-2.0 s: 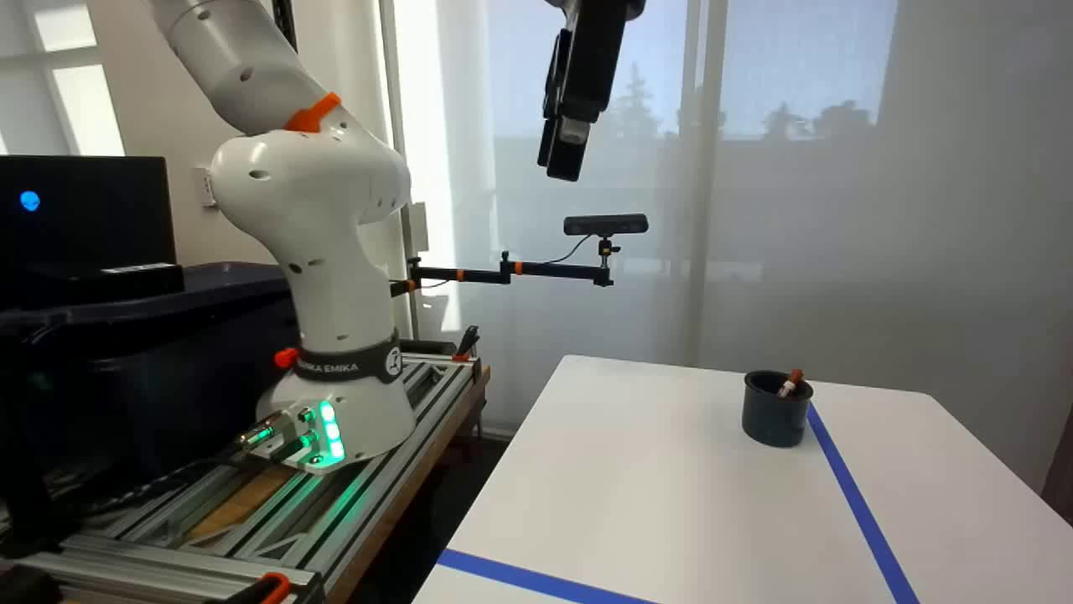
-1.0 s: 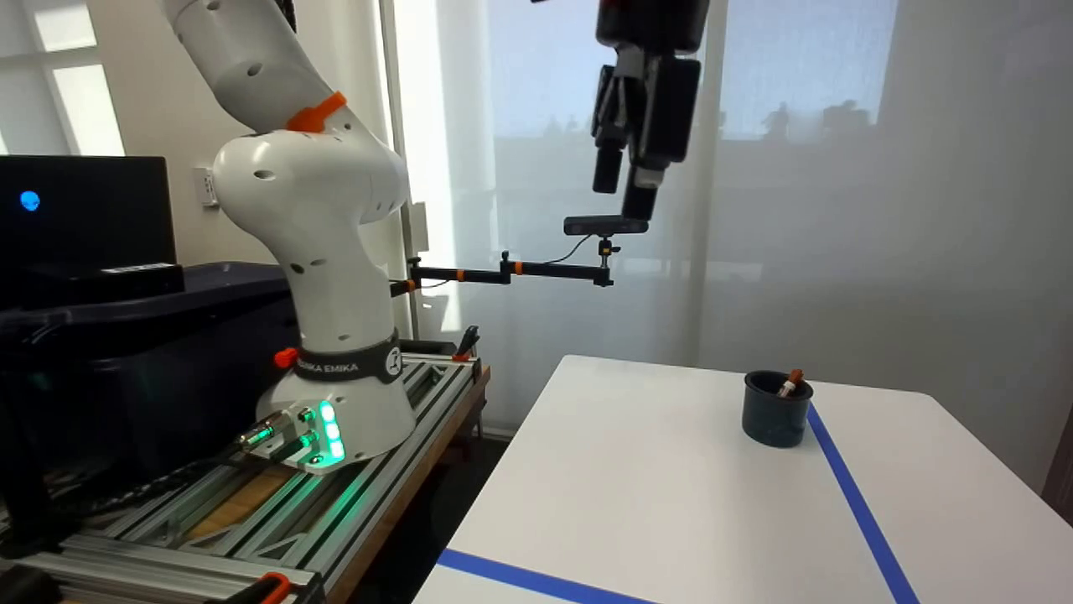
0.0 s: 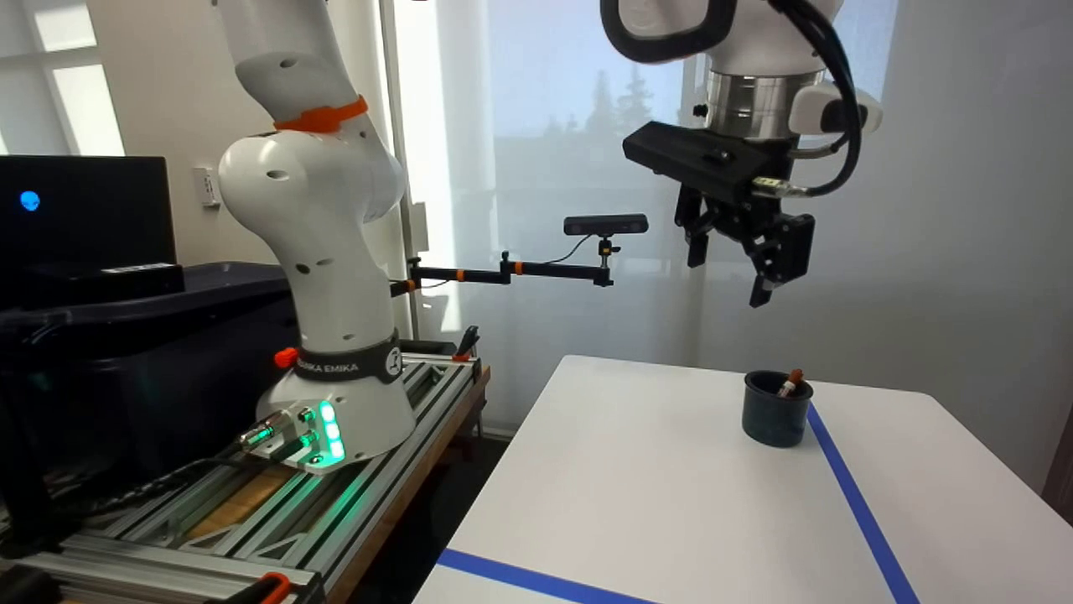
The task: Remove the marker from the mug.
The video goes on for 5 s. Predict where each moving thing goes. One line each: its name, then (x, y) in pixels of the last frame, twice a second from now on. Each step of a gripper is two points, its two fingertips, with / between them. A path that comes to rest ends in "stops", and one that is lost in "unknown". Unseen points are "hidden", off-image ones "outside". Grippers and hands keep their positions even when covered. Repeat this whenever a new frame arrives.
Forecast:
gripper: (755, 304)/(696, 268) (775, 328)/(717, 296) (777, 349)/(722, 318) (790, 360)/(732, 336) (796, 355)/(739, 336) (795, 357)/(738, 337) (795, 362)/(739, 341) (805, 368)/(750, 346) (812, 377)/(758, 356) (812, 376)/(767, 359) (813, 377)/(773, 361)

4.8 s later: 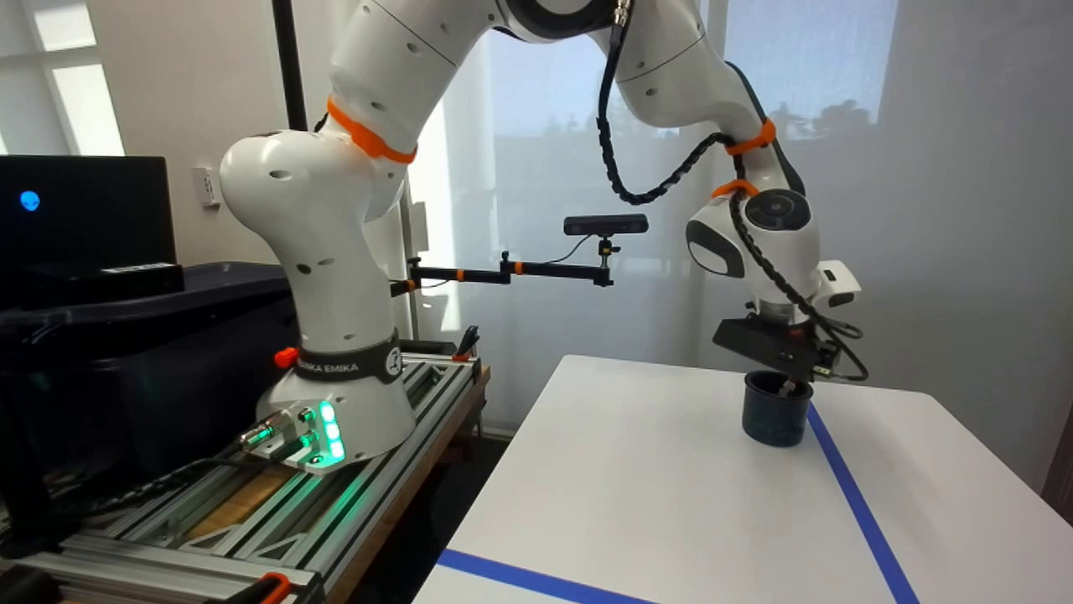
marker with orange cap: (780, 398) (780, 398) (780, 398) (780, 398) (780, 390) (779, 378) (772, 357) (750, 360) (721, 385) (700, 416) (694, 449)
gripper: (812, 376)/(772, 360) (815, 377)/(776, 361) (813, 380)/(781, 366) (804, 375)/(793, 370) (803, 369)/(792, 365) (811, 351)/(801, 347) (802, 326)/(792, 321) (782, 334)/(771, 328) (753, 365)/(744, 357) (732, 404)/(724, 395) (721, 450)/(713, 440)

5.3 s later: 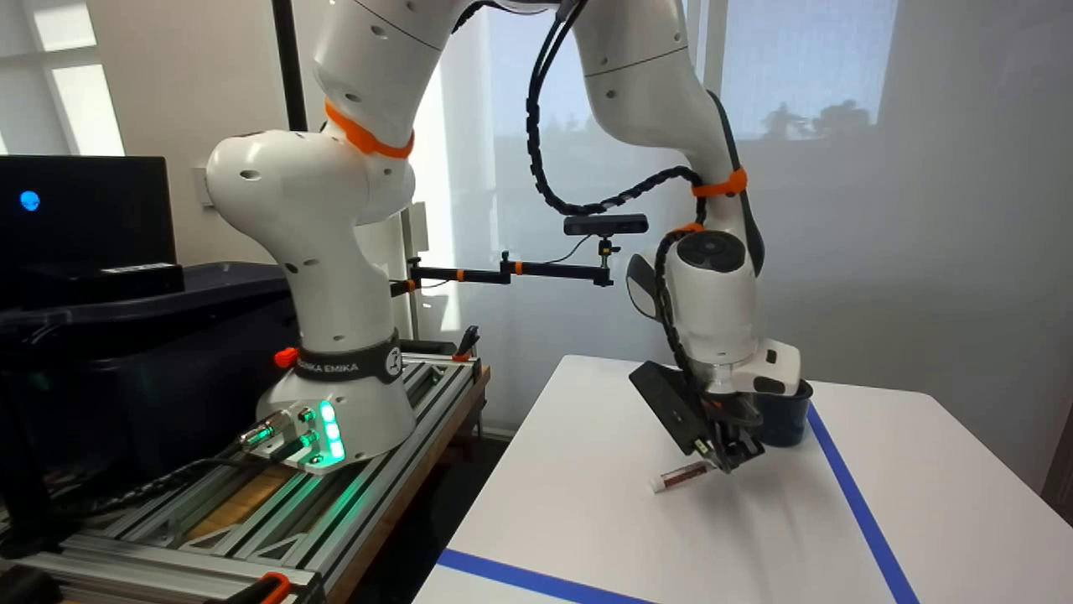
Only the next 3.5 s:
marker with orange cap: (691, 471) (728, 487) (766, 525) (817, 570) (862, 602) hidden hidden hidden
gripper: (730, 465)/(722, 456) (770, 459)/(746, 443) (794, 437)/(743, 410) (769, 428)/(726, 393) (755, 413)/(726, 374) (688, 450)/(671, 406) (727, 427)/(701, 392) (778, 363)/(742, 341)

